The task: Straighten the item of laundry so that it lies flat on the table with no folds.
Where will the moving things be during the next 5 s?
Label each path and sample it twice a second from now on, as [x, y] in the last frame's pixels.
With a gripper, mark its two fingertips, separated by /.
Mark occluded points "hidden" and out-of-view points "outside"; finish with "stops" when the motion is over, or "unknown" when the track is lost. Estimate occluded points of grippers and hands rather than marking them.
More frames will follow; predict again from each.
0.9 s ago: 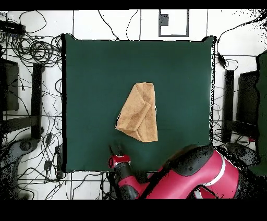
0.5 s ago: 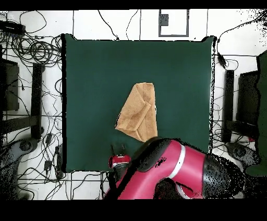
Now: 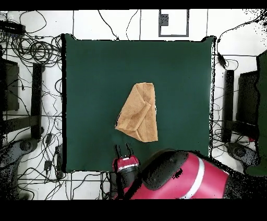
gripper: [118, 145]/[126, 144] [118, 145]/[126, 144] [108, 152]/[115, 149] [109, 151]/[116, 148] [112, 147]/[120, 144] [118, 148]/[125, 144] [131, 155]/[138, 151] [134, 155]/[140, 152] [125, 143]/[132, 142] [116, 142]/[124, 140] [116, 140]/[124, 138]

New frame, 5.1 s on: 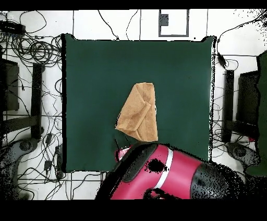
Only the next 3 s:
gripper: [116, 139]/[124, 137] [121, 133]/[129, 131] [128, 130]/[135, 128] [123, 128]/[131, 125] [120, 127]/[128, 124] [99, 147]/[105, 141] [83, 147]/[89, 144]

